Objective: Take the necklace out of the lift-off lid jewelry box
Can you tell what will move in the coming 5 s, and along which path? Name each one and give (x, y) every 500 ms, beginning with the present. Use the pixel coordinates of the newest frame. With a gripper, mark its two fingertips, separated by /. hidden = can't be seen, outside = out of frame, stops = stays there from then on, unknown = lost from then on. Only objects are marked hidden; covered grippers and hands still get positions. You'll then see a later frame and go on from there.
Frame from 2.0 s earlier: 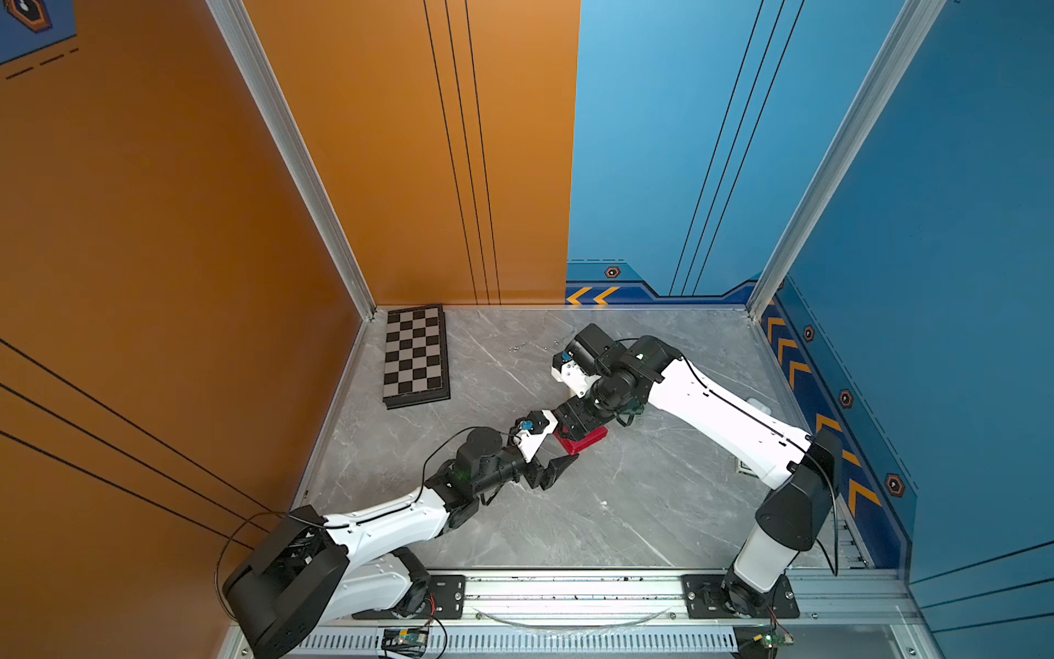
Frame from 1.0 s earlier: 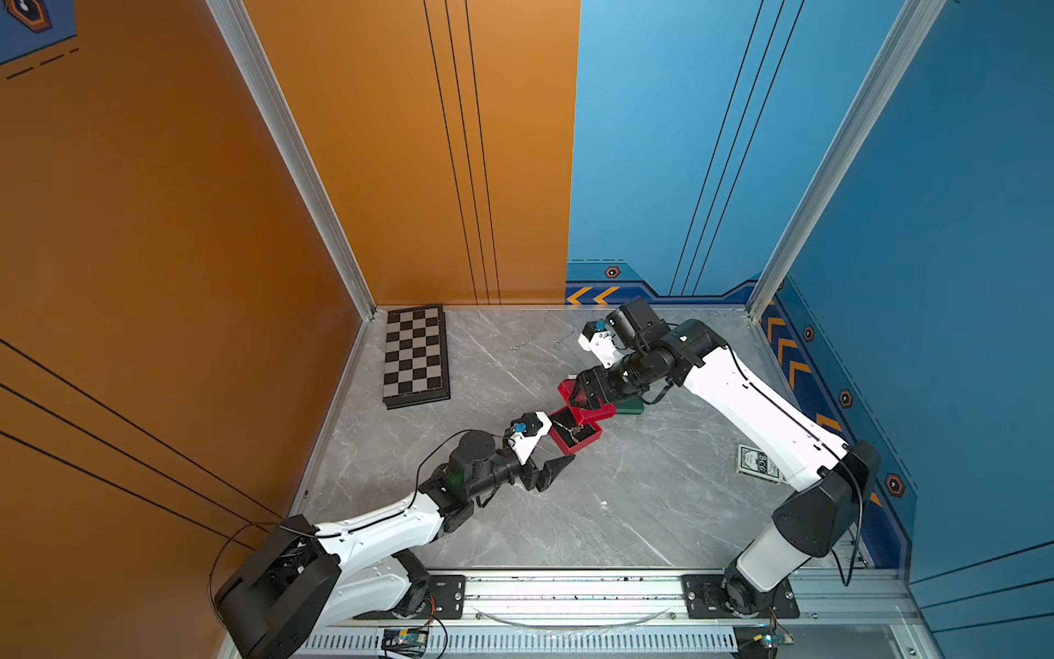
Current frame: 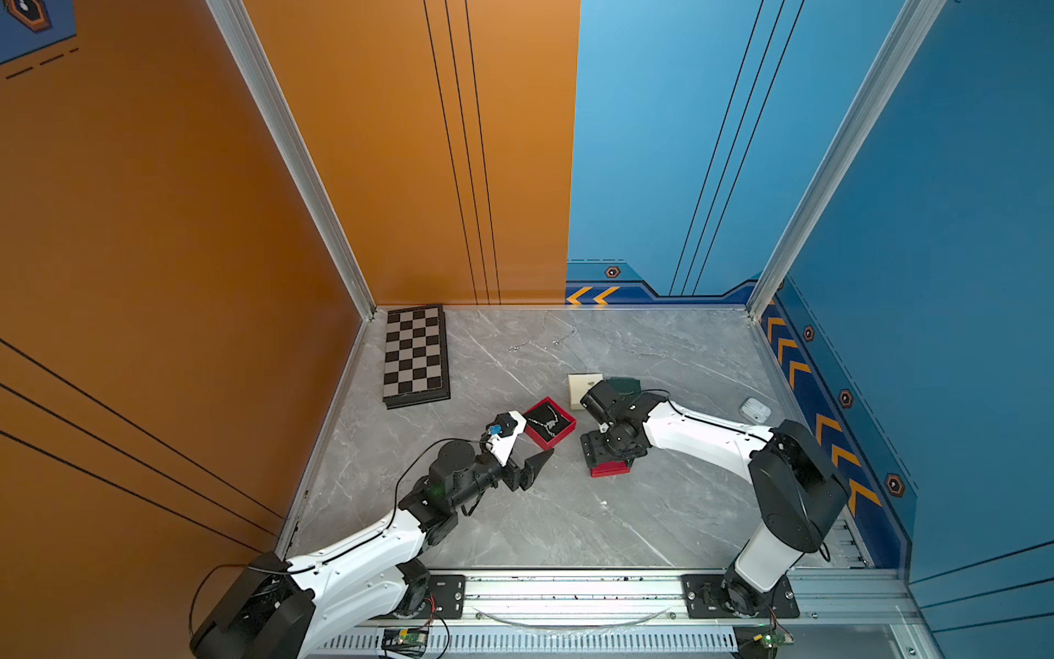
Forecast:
red box base: (548, 423) (542, 422) (542, 422) (541, 422) (540, 423) (538, 423) (546, 419) (548, 431) (543, 444) stops
black foam insert: (548, 422) (542, 420) (542, 420) (541, 420) (540, 420) (538, 420) (546, 417) (548, 428) (543, 442) stops
thin silver necklace: (548, 423) (541, 422) (540, 422) (540, 421) (539, 421) (538, 420) (545, 417) (545, 428) (537, 440) (535, 443) hidden
robot's left gripper: (527, 424)/(552, 450) (521, 423)/(546, 447) (521, 424)/(546, 447) (521, 424)/(546, 448) (522, 424)/(546, 448) (519, 422)/(548, 449) (515, 421)/(547, 448) (485, 417)/(523, 432) (472, 419)/(512, 429) stops
robot's right gripper: (589, 457)/(622, 451) (585, 432)/(619, 424) (564, 403)/(582, 398) (554, 408)/(565, 404) (553, 409)/(556, 408) (554, 412)/(554, 411) (558, 404)/(559, 404) (567, 423)/(568, 422) (557, 440)/(559, 440) (553, 439)/(563, 436) (531, 436)/(543, 429)

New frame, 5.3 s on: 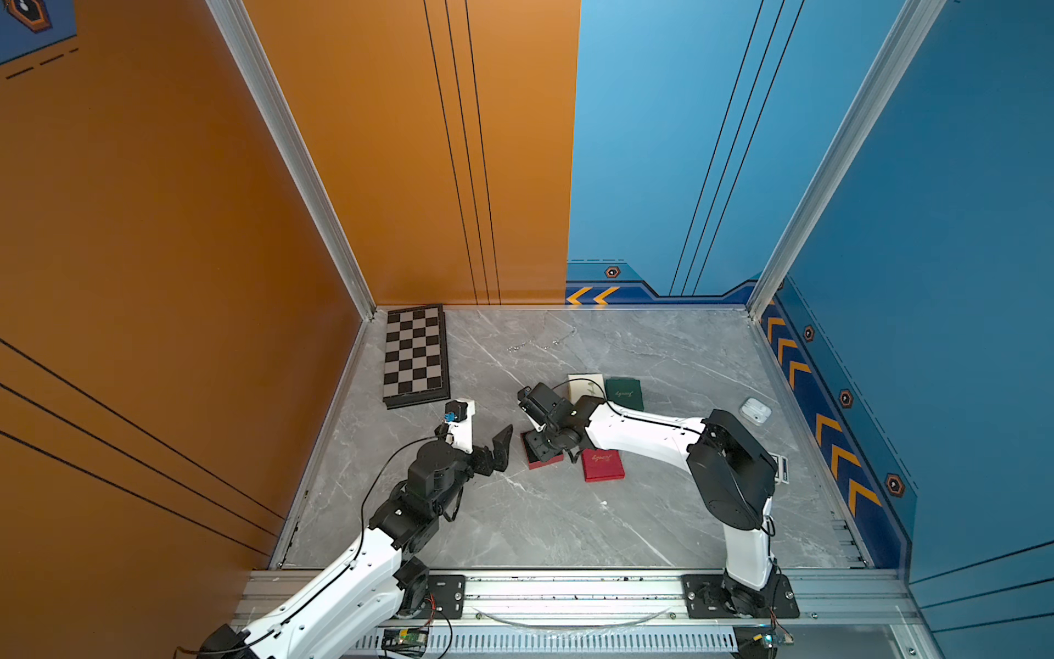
black foam insert: (542, 443) (540, 443) (540, 442) (541, 437) (542, 433) (545, 416) stops
robot's left gripper: (471, 418)/(510, 427) (471, 418)/(510, 427) (471, 419)/(510, 427) (472, 419)/(511, 428) (478, 413)/(515, 421) (482, 414)/(517, 421) (505, 423)/(530, 426) (524, 418)/(537, 418) stops
robot's right gripper: (535, 446)/(549, 436) (531, 446)/(545, 435) (529, 446)/(546, 434) (530, 446)/(542, 438) (536, 438)/(541, 436) (540, 418)/(544, 416) (534, 405)/(538, 403) stops

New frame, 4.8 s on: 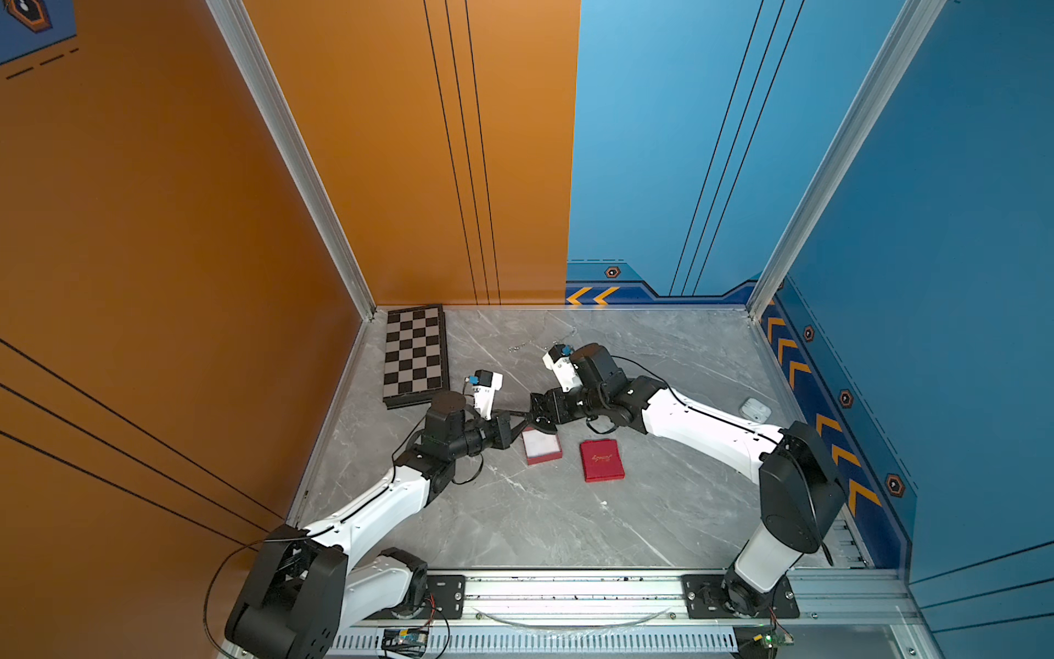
thin silver necklace: (543, 414) (542, 417) (540, 412) (538, 415) (535, 419) (537, 417) (545, 409) (546, 405) (551, 394) (558, 381) (560, 371)
robot's right gripper: (535, 409)/(542, 407) (533, 414)/(538, 413) (539, 406)/(542, 406) (537, 412)/(544, 411) (529, 423)/(538, 422) (535, 420)/(538, 419) (549, 407)/(551, 407) (550, 403)/(551, 403) (554, 377)/(555, 377) (563, 366)/(563, 366) (562, 356)/(563, 356)

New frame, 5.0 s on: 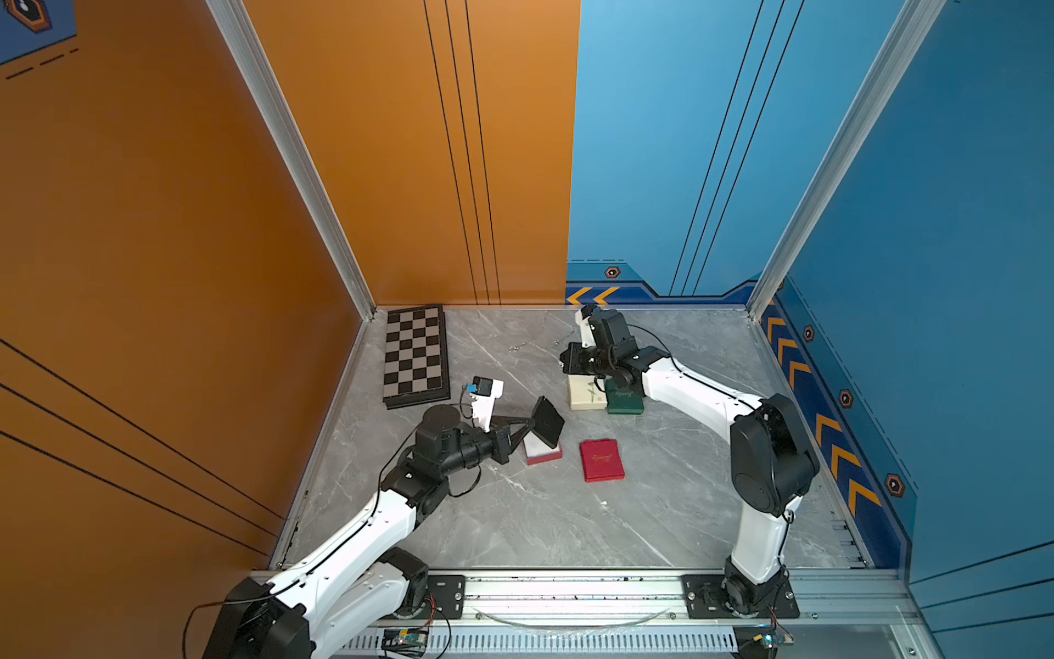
black foam insert: (547, 422) (550, 423) (552, 422) (522, 412) (507, 414) (507, 414) (510, 417) (512, 417) (520, 406) (531, 393) (541, 380)
thin silver necklace: (560, 371) (558, 359) (555, 353) (565, 346) (583, 350) (598, 351) (609, 351) (609, 351) (609, 351) (609, 351) hidden
robot's left gripper: (533, 422)/(534, 422) (535, 423)/(536, 424) (536, 424)/(536, 424) (509, 418)/(510, 418) (494, 419)/(495, 419) (495, 419)/(495, 419) (498, 422)/(498, 422) (500, 422)/(500, 422) (505, 410)/(506, 410) (522, 399)/(523, 399) (532, 385)/(533, 385)
robot's right gripper: (562, 356)/(563, 356) (560, 344)/(561, 345) (556, 336)/(557, 336) (565, 328)/(566, 328) (587, 329)/(588, 329) (608, 328)/(609, 328) (631, 320)/(631, 321) (634, 320)/(636, 321) (634, 326)/(642, 330) (582, 360)/(593, 369) (556, 367)/(563, 378)

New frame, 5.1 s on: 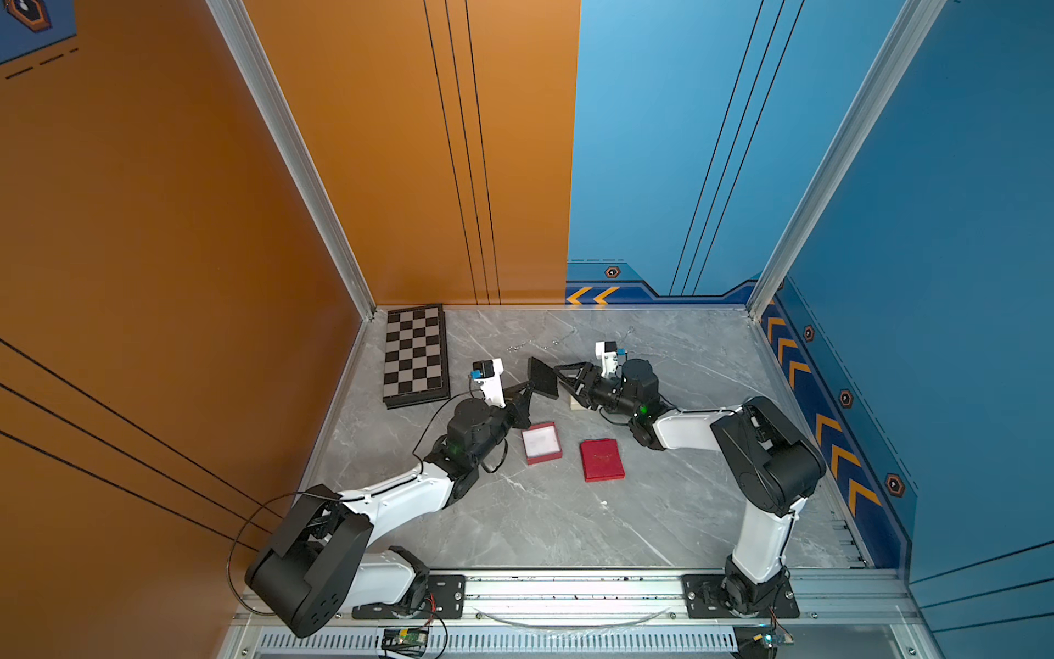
black foam insert: (543, 377) (545, 376) (548, 385) (540, 423) (542, 435) stops
robot's left gripper: (533, 384)/(533, 384) (535, 383)/(535, 383) (528, 383)/(541, 383) (511, 392)/(525, 392) (519, 427)/(530, 428) (526, 430)/(537, 431) (531, 436)/(540, 437) stops
robot's right gripper: (555, 369)/(561, 380) (547, 376)/(549, 382) (553, 382)/(554, 383) (547, 419)/(549, 419) (543, 432)/(545, 433) (542, 434)/(544, 434) (543, 435)/(545, 435) (542, 440)/(545, 440) (539, 441)/(549, 440) (545, 433)/(551, 433) (544, 442)/(548, 441)

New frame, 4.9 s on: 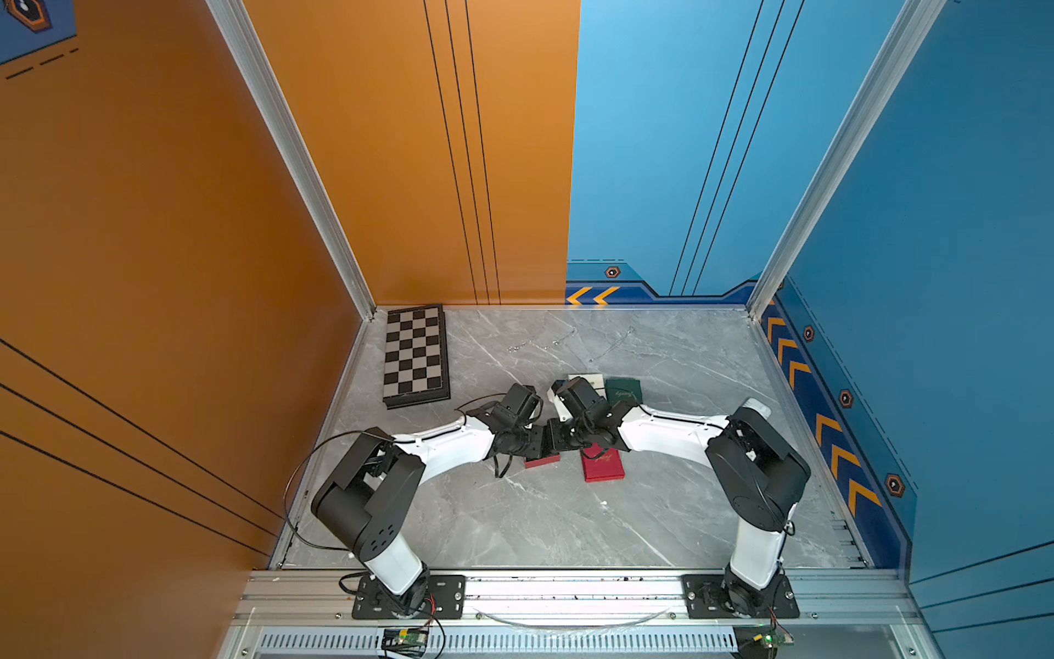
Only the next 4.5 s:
robot's left gripper: (531, 443)/(538, 444) (532, 443)/(539, 444) (525, 433)/(534, 433) (512, 425)/(525, 426) (500, 417)/(524, 418) stops
robot's right gripper: (543, 440)/(547, 440) (543, 443)/(546, 443) (547, 440)/(550, 440) (555, 440)/(564, 439) (573, 441)/(607, 434) (581, 457)/(620, 448) (584, 458)/(622, 450) (581, 461)/(618, 453) (583, 460)/(617, 454) (583, 452)/(617, 446)

